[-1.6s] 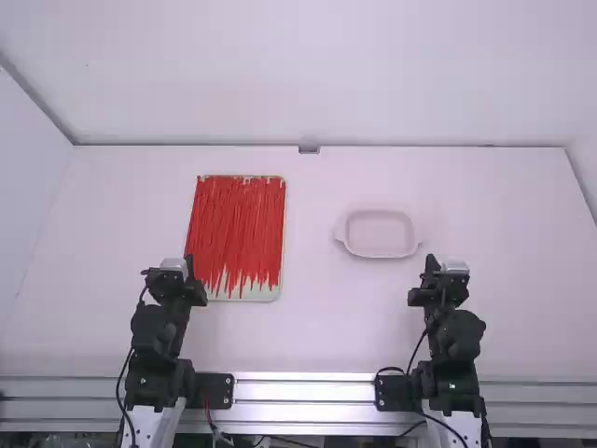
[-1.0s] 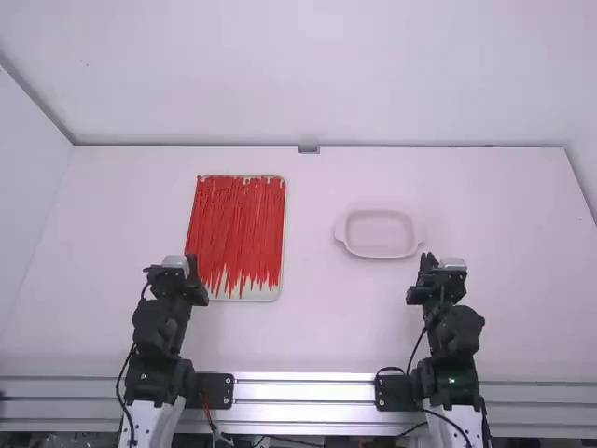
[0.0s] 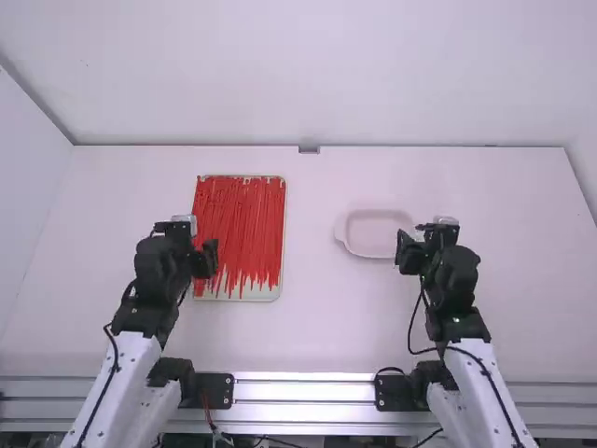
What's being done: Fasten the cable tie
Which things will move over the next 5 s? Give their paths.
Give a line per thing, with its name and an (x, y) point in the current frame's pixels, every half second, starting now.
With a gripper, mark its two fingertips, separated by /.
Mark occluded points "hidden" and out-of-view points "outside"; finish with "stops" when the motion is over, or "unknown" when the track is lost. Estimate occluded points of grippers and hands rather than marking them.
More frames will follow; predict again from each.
robot's left gripper: (193, 240)/(218, 241) (192, 221)/(226, 221) (202, 221)/(238, 220) (206, 202)/(241, 201) (214, 174)/(247, 171) (231, 175)/(262, 175) (240, 190)/(255, 189) (250, 200)/(259, 200) (250, 199)/(256, 199) stops
robot's right gripper: (399, 231)/(424, 232) (379, 232)/(410, 233) (381, 197)/(415, 194) (350, 186)/(384, 179) (344, 176)/(383, 173) (346, 188)/(384, 188) (336, 196)/(374, 193) stops

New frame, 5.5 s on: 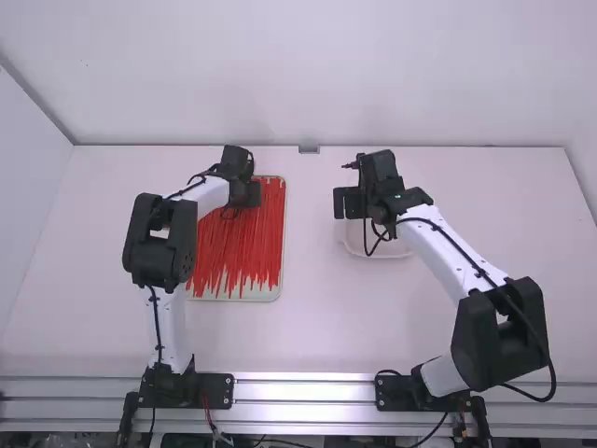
red cable tie: (245, 235) (245, 235) (245, 237) (242, 222) (238, 208) (235, 193) (245, 217) (276, 221) (285, 223) (293, 217) (312, 197)
robot's left gripper: (249, 198)/(255, 198) (250, 197)/(256, 196) (252, 200)/(253, 200) (252, 198)/(253, 198) (251, 149)/(252, 149) (234, 130)/(235, 130) (233, 157)/(234, 157) (271, 163)/(272, 163) (274, 164)/(275, 164) (269, 161)/(286, 162) (235, 121)/(256, 136)
robot's right gripper: (336, 200)/(374, 196) (336, 199)/(374, 196) (336, 197)/(374, 194) (336, 197)/(373, 194) (336, 197)/(373, 194) (326, 198)/(362, 194) (299, 197)/(328, 191) (284, 206)/(306, 196) (274, 214)/(281, 210) (283, 208)/(283, 208) (307, 180)/(307, 180)

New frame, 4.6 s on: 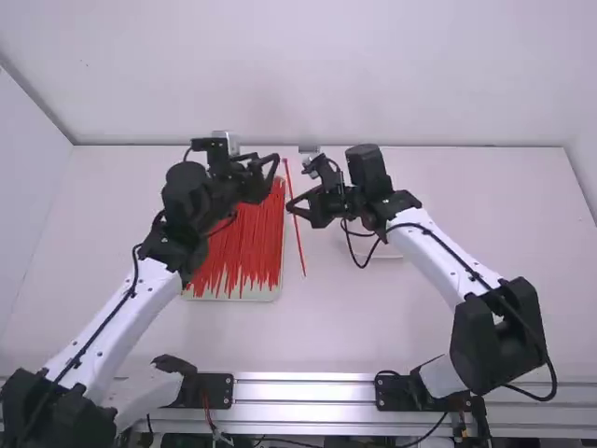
red cable tie: (295, 216) (316, 192) (326, 180) (321, 185) (321, 184) (320, 167) (316, 144) (329, 125) (347, 106) (375, 70) (375, 88)
robot's left gripper: (260, 156)/(279, 158) (246, 120)/(263, 137) (307, 106)/(300, 139) (324, 131)/(317, 147) (328, 144)/(328, 144) (327, 128)/(327, 128) (317, 86)/(317, 86) (317, 82)/(317, 82) (313, 61)/(320, 93) (300, 49)/(321, 74) (272, 34)/(298, 53)
robot's right gripper: (287, 206)/(287, 206) (311, 175)/(311, 175) (318, 178)/(318, 178) (313, 182)/(313, 182) (313, 181)/(313, 181) (312, 192)/(315, 176) (313, 200)/(315, 188) (311, 195)/(311, 195) (333, 169)/(333, 169) (362, 135)/(362, 135) (394, 146)/(394, 146)

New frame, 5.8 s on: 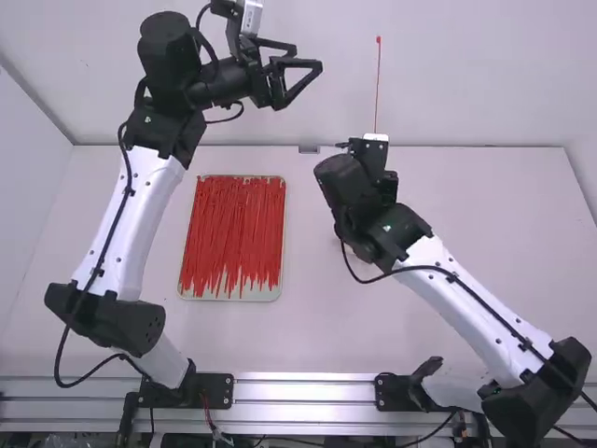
red cable tie: (376, 116) (377, 103) (355, 99) (340, 103) (333, 105) (323, 108) (315, 109) (284, 99) (283, 110) (304, 133) (314, 140)
robot's left gripper: (298, 49)/(321, 67) (302, 50)/(325, 68) (301, 49)/(325, 67) (304, 50)/(328, 66) (311, 54)/(323, 61) (315, 53)/(315, 53) (314, 52)/(314, 52) (271, 40)/(271, 40) (285, 58)/(285, 58) (317, 86)/(317, 86) (324, 90)/(324, 90)
robot's right gripper: (373, 167)/(373, 167) (372, 155)/(372, 155) (362, 150)/(362, 150) (357, 156)/(357, 156) (352, 158)/(352, 158) (346, 160)/(346, 160) (329, 161)/(350, 160) (305, 172)/(335, 163) (329, 154)/(366, 133) (322, 174)/(334, 137) (317, 180)/(316, 155)

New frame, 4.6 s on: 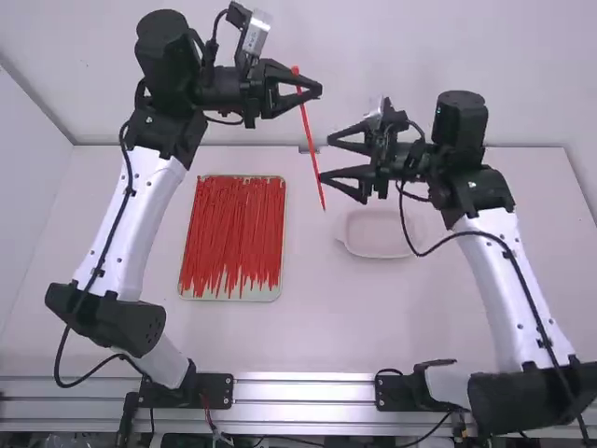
red cable tie: (309, 138) (315, 140) (321, 133) (322, 123) (323, 117) (322, 114) (314, 114) (299, 110) (295, 113) (301, 133) (304, 145)
robot's left gripper: (321, 89)/(321, 89) (328, 91)/(328, 91) (329, 78)/(331, 88) (328, 60)/(328, 70) (327, 62)/(327, 69) (324, 61)/(324, 61) (312, 55)/(312, 55) (294, 49)/(294, 49) (288, 52)/(288, 52) (296, 72)/(296, 72) (303, 87)/(303, 87)
robot's right gripper: (320, 176)/(329, 140) (315, 178)/(314, 159) (318, 159)/(318, 159) (318, 146)/(318, 146) (318, 141)/(318, 141) (318, 139)/(318, 139) (316, 162)/(323, 118) (328, 179)/(329, 130) (328, 197)/(331, 149) (330, 205)/(329, 149) (318, 210)/(310, 161)

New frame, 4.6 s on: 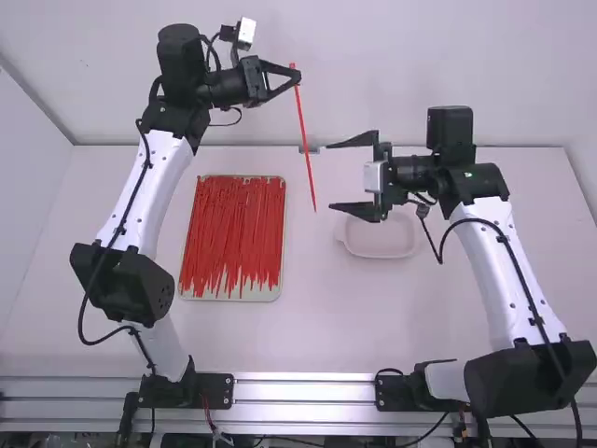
red cable tie: (303, 137) (304, 147) (304, 158) (301, 158) (301, 157) (301, 155) (299, 152) (301, 147) (301, 137) (301, 130) (302, 130)
robot's left gripper: (299, 74)/(299, 74) (303, 88)/(303, 88) (304, 89)/(304, 89) (300, 91)/(300, 91) (300, 90)/(300, 90) (300, 91)/(300, 91) (301, 114)/(301, 114) (307, 125)/(307, 125) (306, 115)/(306, 115) (305, 103)/(305, 103) (304, 106)/(304, 106)
robot's right gripper: (330, 205)/(327, 149) (314, 211)/(306, 165) (304, 203)/(300, 187) (304, 202)/(301, 193) (304, 205)/(302, 196) (302, 202)/(302, 202) (307, 180)/(307, 180) (300, 151)/(300, 151) (305, 129)/(305, 129) (299, 141)/(299, 141) (301, 139)/(301, 139)

